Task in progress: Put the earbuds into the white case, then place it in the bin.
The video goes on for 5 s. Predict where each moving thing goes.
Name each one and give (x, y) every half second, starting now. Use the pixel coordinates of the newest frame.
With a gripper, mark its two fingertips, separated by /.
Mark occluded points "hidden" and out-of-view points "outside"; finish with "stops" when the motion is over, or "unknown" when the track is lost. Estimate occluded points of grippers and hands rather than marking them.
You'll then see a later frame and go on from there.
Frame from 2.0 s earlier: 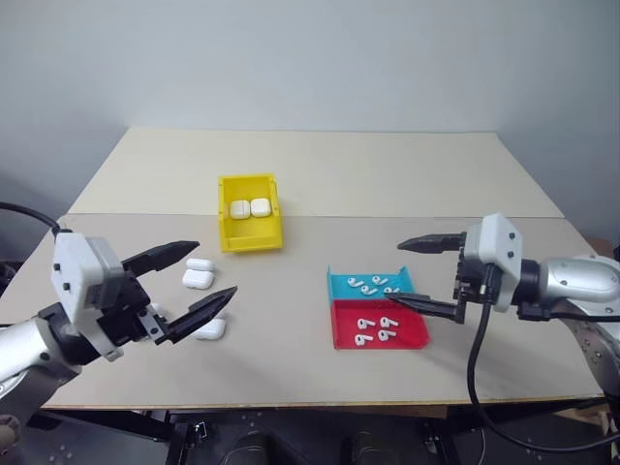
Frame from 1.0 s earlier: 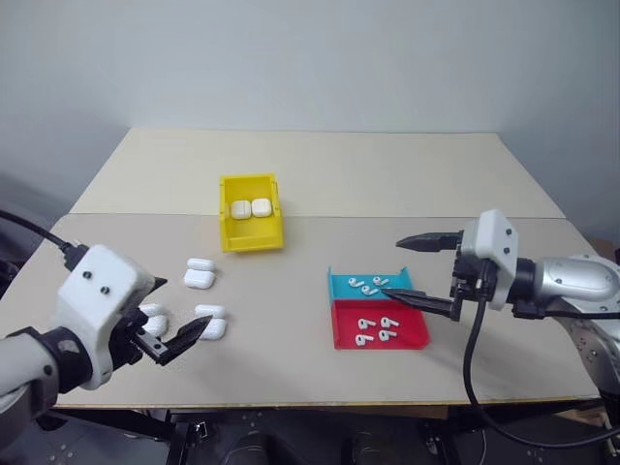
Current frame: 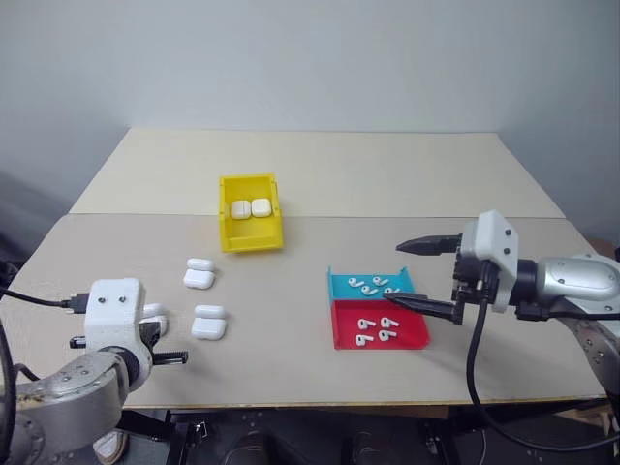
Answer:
white earbud case: (150, 322) (150, 322) hidden hidden hidden (134, 322) (134, 322) (134, 322) (134, 321) (136, 318) (120, 292)
left gripper: (121, 323)/(158, 326) (125, 325)/(164, 328) (128, 323)/(167, 325) (124, 327)/(162, 332) (116, 329)/(154, 340) (107, 298)/(145, 325) (98, 315)/(113, 352) (115, 314)/(127, 350) (128, 308)/(142, 342) (130, 307)/(143, 335) (118, 277)/(134, 304)
right gripper: (395, 248)/(382, 294) (394, 246)/(380, 294) (394, 245)/(379, 293) (393, 243)/(379, 292) (393, 244)/(378, 293) (379, 255)/(365, 303) (372, 254)/(357, 302) (370, 253)/(354, 302) (371, 260)/(355, 310) (372, 269)/(361, 324) (372, 266)/(361, 322)

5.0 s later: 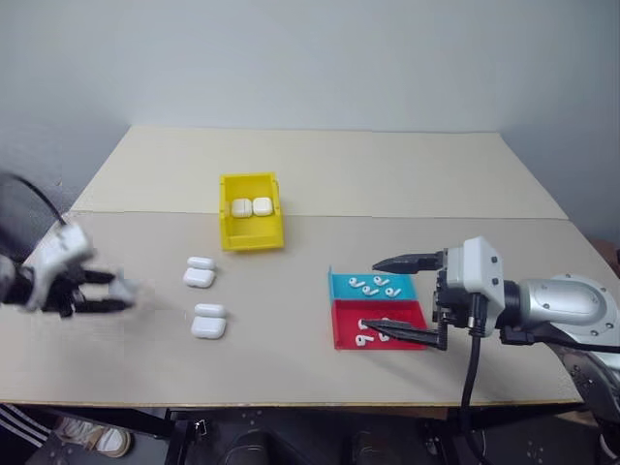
white earbud case: (120, 292) (222, 206) (282, 277) (302, 299) (304, 305) (304, 309) (302, 310) (299, 310) (325, 252) (343, 227) (342, 232)
white earbud: (363, 340) (363, 340) (363, 340) (363, 340) hidden hidden hidden hidden (375, 188) (356, 197) (348, 204)
left gripper: (118, 277)/(134, 304) (219, 201)/(240, 228) (277, 259)/(293, 307) (298, 283)/(313, 329) (300, 289)/(316, 335) (300, 293)/(315, 340) (298, 293)/(313, 341) (296, 294)/(312, 341) (319, 240)/(340, 284) (336, 218)/(359, 256) (335, 223)/(358, 261)
right gripper: (372, 266)/(361, 322) (374, 254)/(363, 307) (379, 272)/(376, 324) (378, 308)/(377, 345) (363, 324)/(365, 348) (360, 329)/(362, 346) (360, 330)/(361, 344) (359, 331)/(360, 342) (373, 205)/(366, 213) (359, 186)/(348, 198) (350, 194)/(337, 206)

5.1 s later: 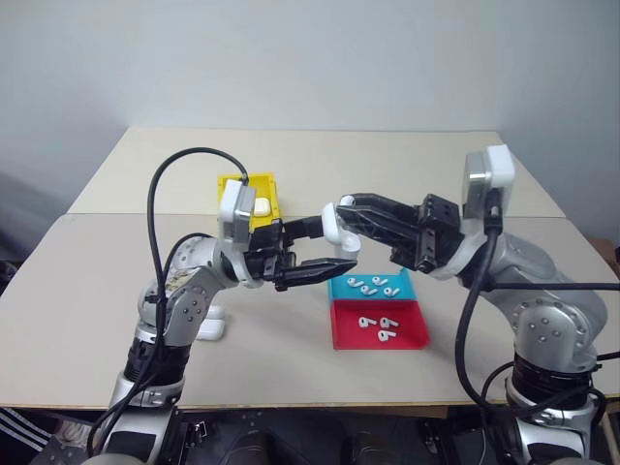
white earbud case: (342, 232) (340, 234) (341, 234) (328, 235) stops
white earbud: (346, 205) (347, 211) (346, 214) (334, 217) stops
left gripper: (335, 224)/(357, 263) (333, 226)/(356, 265) (334, 226)/(358, 265) (322, 227)/(344, 267) stops
right gripper: (348, 196)/(335, 208) (348, 194)/(337, 215) (357, 182)/(341, 222) (354, 187)/(347, 200) (346, 201)/(344, 204) (344, 206)/(342, 209) (343, 209)/(341, 213) (344, 214)/(342, 218) (348, 211)/(346, 215) (345, 205)/(344, 209) (340, 205)/(339, 208)

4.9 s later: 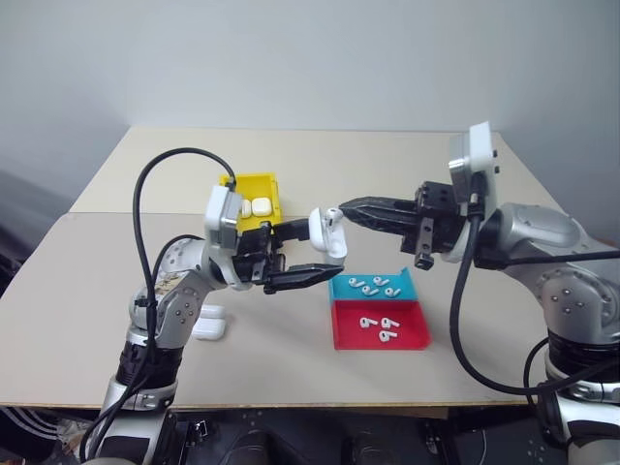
white earbud case: (328, 236) (328, 236) (328, 235) (325, 236) (329, 227) (333, 225) (333, 228) (333, 232) (322, 232) (319, 244) (316, 250)
white earbud: (333, 217) (335, 218) (335, 229) (332, 231) (337, 222) (340, 219) (339, 221) (338, 223) (326, 223) (324, 233) (320, 239)
left gripper: (322, 228)/(344, 267) (322, 228)/(344, 267) (322, 227)/(345, 266) (319, 229)/(342, 266) (324, 222)/(346, 254) (328, 220)/(350, 251) (328, 222)/(351, 255) (327, 226)/(350, 261) (315, 225)/(337, 260) (311, 234)/(334, 274) (308, 241)/(333, 281)
right gripper: (340, 204)/(339, 208) (342, 205)/(340, 209) (337, 217)/(335, 221) (361, 207)/(359, 210) (355, 233)/(353, 237) (345, 235)/(343, 239) (342, 230)/(340, 233) (339, 225)/(337, 229) (372, 205)/(371, 208) (356, 258)/(363, 276) (363, 270)/(371, 284)

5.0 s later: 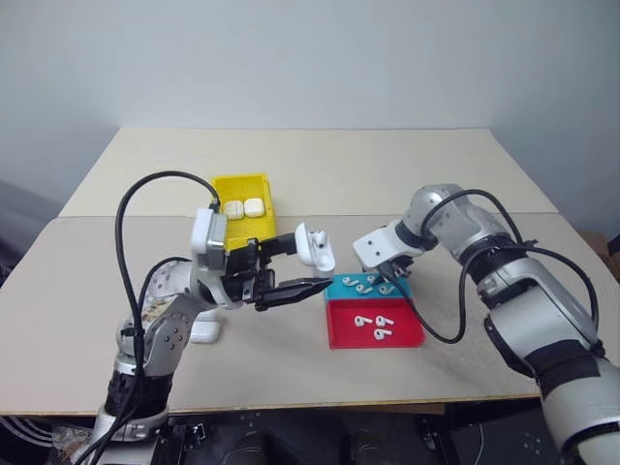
white earbud case: (316, 250) (314, 249) (312, 248) (306, 238) (296, 224) (296, 221) (300, 223) (302, 224) (327, 242) (332, 244) (259, 188)
white earbud: (320, 239) (318, 238) (317, 237) (310, 227) (299, 214) (301, 210) (305, 212) (308, 213) (331, 234) hidden hidden
white earbud: (375, 281) (371, 272) (366, 262) (349, 224) (317, 199) (303, 214) (309, 223) (312, 229) (335, 248) hidden hidden
left gripper: (308, 241)/(333, 281) (307, 240)/(332, 280) (305, 239)/(331, 278) (299, 231)/(324, 267) (290, 218)/(313, 250) (291, 217)/(315, 248) (295, 219)/(318, 250) (296, 219)/(321, 251) (325, 234)/(340, 266) (327, 230)/(344, 260) (247, 189)/(275, 193)
right gripper: (363, 270)/(371, 284) (363, 266)/(369, 278) (361, 257)/(365, 268) (347, 218)/(345, 230) (319, 188)/(313, 201) (306, 203)/(298, 217) (307, 212)/(302, 228) (322, 222)/(321, 233) (311, 191)/(310, 195) (317, 231)/(316, 234) (328, 217)/(327, 220)

